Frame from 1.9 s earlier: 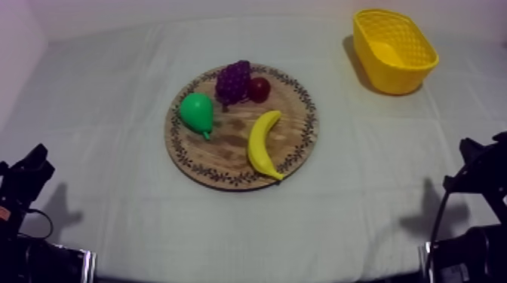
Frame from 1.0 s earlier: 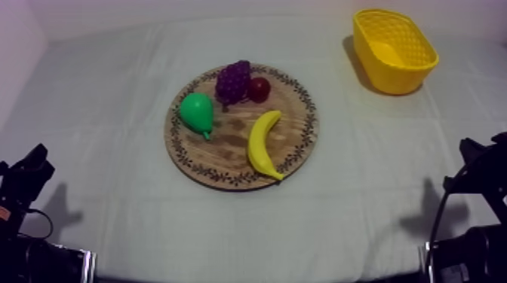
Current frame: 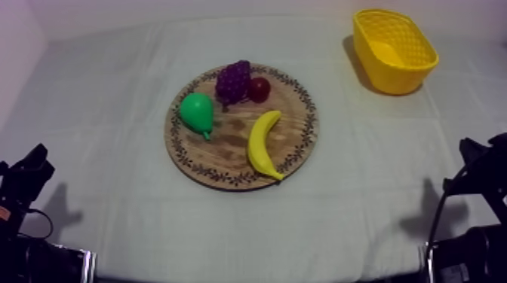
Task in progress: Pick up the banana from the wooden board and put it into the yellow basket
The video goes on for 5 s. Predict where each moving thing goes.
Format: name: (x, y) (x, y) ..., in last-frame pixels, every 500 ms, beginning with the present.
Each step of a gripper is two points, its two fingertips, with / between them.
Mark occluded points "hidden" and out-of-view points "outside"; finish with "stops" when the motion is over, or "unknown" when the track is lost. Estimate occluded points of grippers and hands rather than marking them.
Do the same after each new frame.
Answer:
robot's right gripper: (463, 143)/(463, 143) (461, 138)/(462, 138) (443, 81)/(444, 80) (363, 48)/(364, 48) (306, 100)/(309, 100) (276, 115)/(317, 107) (256, 120)/(297, 113) (243, 124)/(279, 116) (252, 144)/(285, 133) (248, 140)/(281, 129) (244, 143)/(274, 133)

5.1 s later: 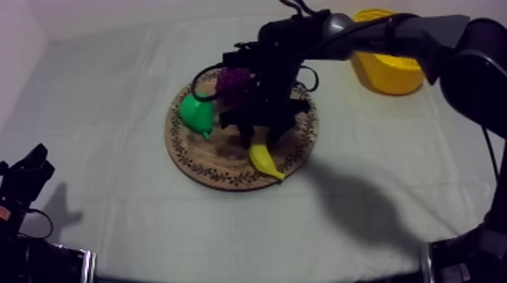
yellow banana: (262, 146) (273, 141) (299, 51) (336, 49) (373, 48) (394, 48) (390, 51) (391, 55) stops
robot's right gripper: (244, 144)/(273, 135) (254, 145)/(269, 139) (275, 57)/(290, 57) outside (385, 16)/(397, 21) (379, 39)/(391, 42) (372, 33)/(388, 38) (386, 31)/(392, 33) (431, 26)/(431, 26) (447, 85)/(448, 85) (448, 146)/(448, 146)

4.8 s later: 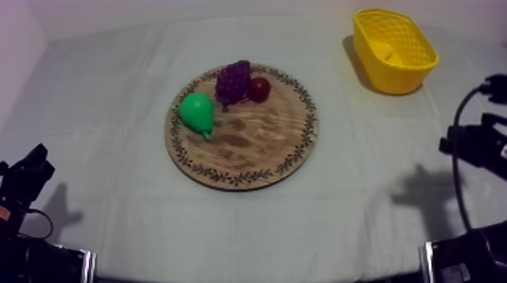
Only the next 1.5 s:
robot's right gripper: (449, 128)/(450, 128) (452, 151)/(453, 151) (459, 143)/(460, 143) (459, 143)/(460, 143)

